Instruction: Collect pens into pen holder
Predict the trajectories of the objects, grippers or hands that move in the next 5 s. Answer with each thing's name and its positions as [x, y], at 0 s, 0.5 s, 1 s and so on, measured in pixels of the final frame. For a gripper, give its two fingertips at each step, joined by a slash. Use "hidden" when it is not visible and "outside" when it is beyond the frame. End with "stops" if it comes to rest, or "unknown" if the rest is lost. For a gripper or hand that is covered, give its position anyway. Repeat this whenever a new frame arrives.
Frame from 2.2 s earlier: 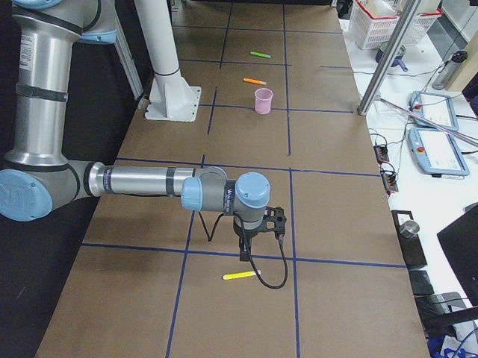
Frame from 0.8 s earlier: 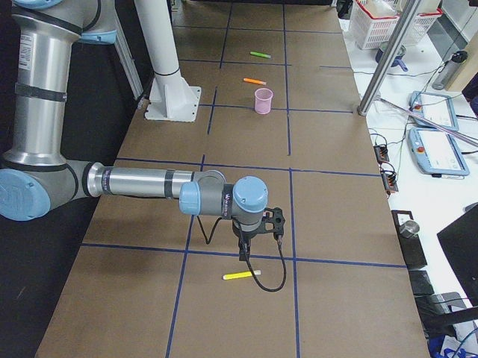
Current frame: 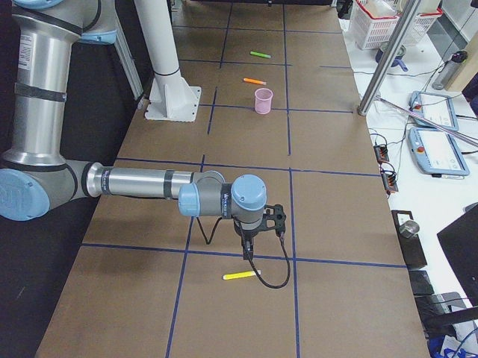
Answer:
robot's left gripper: [272, 3]/[269, 8] [274, 21]/[269, 26] [270, 32]/[264, 37] [269, 44]/[262, 50] [269, 48]/[262, 54] [269, 50]/[263, 56] [266, 53]/[261, 58] stops

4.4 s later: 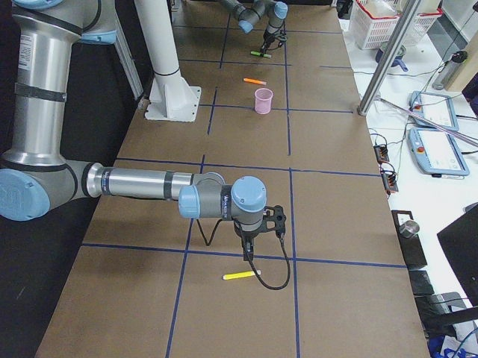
green pen: [261, 54] [267, 54] [273, 54] [277, 58] [278, 67] hidden hidden hidden hidden hidden hidden
robot's left gripper: [263, 55]/[261, 58] [263, 56]/[262, 57] [272, 55]/[271, 56] [280, 59]/[279, 60] [279, 70]/[278, 71] [278, 76]/[277, 78] [273, 83]/[272, 86] [273, 80]/[269, 88] [282, 69]/[279, 79] [289, 57]/[287, 65] [288, 55]/[287, 62]
robot's right gripper: [246, 228]/[248, 254] [246, 228]/[248, 254] [247, 227]/[248, 253] [247, 227]/[249, 253] [248, 226]/[250, 252] [248, 226]/[250, 252] [249, 225]/[250, 251] [249, 225]/[251, 251] [255, 233]/[258, 259] [257, 244]/[260, 269] [249, 257]/[250, 282]

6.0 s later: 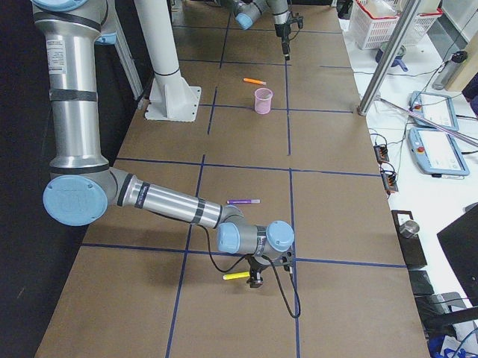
yellow pen: [241, 275] [242, 274] [243, 274] [249, 256] [263, 203] [276, 151] [284, 108] [277, 87] [273, 81] [271, 83] [269, 85]
robot's right gripper: [247, 259]/[249, 281] [246, 266]/[246, 280] [244, 271]/[245, 277] [253, 261]/[253, 265] [269, 215]/[270, 219] [284, 151]/[285, 155] [283, 100]/[284, 103] [275, 80]/[275, 83] [274, 77]/[275, 79] [272, 80]/[273, 81] [270, 83]/[272, 84]

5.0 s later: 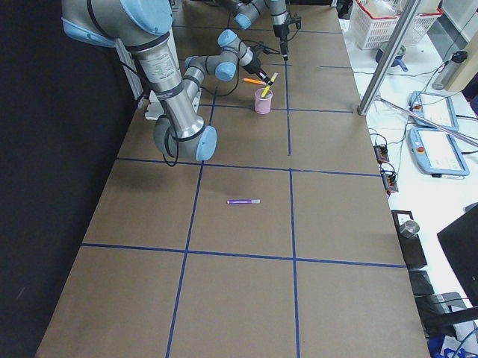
yellow pen: [269, 85] [266, 91] [264, 95] stops
orange pen: [255, 81] [255, 81] [255, 81] [255, 81] [255, 81] [255, 81] [255, 81] [255, 81] [255, 81] [257, 79] [264, 73]
robot's left gripper: [286, 55]/[286, 62] [286, 55]/[286, 62] [277, 61]/[278, 68] [261, 71]/[260, 78] [258, 75]/[254, 83] [258, 77]/[254, 84] [260, 79]/[256, 86] [259, 80]/[256, 86] [259, 81]/[256, 85] [258, 83]/[257, 84] [264, 74]/[263, 75]
robot's right gripper: [270, 83]/[271, 84] [267, 80]/[271, 84] [269, 73]/[273, 77] [276, 78]/[280, 84] [279, 81]/[281, 89] stops

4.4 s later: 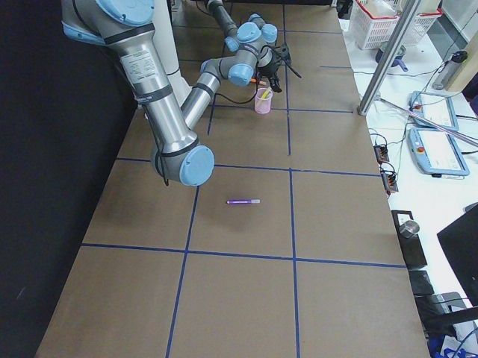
orange pen: [255, 81] [262, 75] [269, 69] [274, 68] [273, 79] [266, 89] [261, 95] hidden hidden hidden [261, 95]
robot's left gripper: [258, 83]/[257, 84] [262, 77]/[261, 79] [273, 66]/[273, 68] [278, 69]/[278, 70] [277, 77]/[277, 78] [275, 83]/[275, 84] [274, 78]/[273, 85] [280, 71]/[280, 77] [288, 63]/[289, 68] stops
robot's right gripper: [277, 82]/[280, 91] [278, 80]/[281, 90] [280, 79]/[282, 89] [280, 81]/[283, 91] [280, 83]/[282, 94] [279, 89]/[281, 99] [278, 100]/[280, 110] [279, 110]/[280, 122] [272, 136]/[272, 148] [263, 167]/[263, 179] [260, 184]/[259, 196]

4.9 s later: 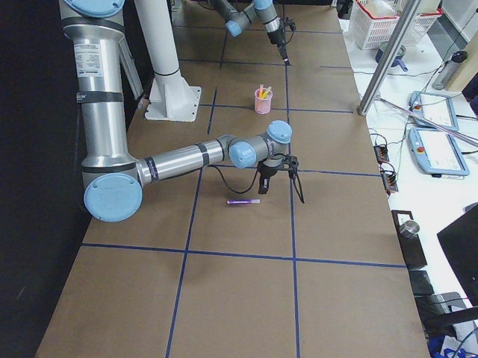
purple pen: [243, 201] [243, 201] [243, 200] [243, 199] [243, 197] [253, 170] [266, 124] [274, 88] [272, 80] [270, 81] [268, 87]
robot's right gripper: [261, 181]/[260, 193] [257, 194]/[256, 206] [251, 194]/[250, 206] [246, 199]/[246, 205] [245, 200]/[245, 203] [253, 171]/[253, 174] [272, 117]/[273, 120] [275, 80]/[276, 83] [273, 73]/[273, 76] [274, 79]/[274, 81] [270, 83]/[270, 86]

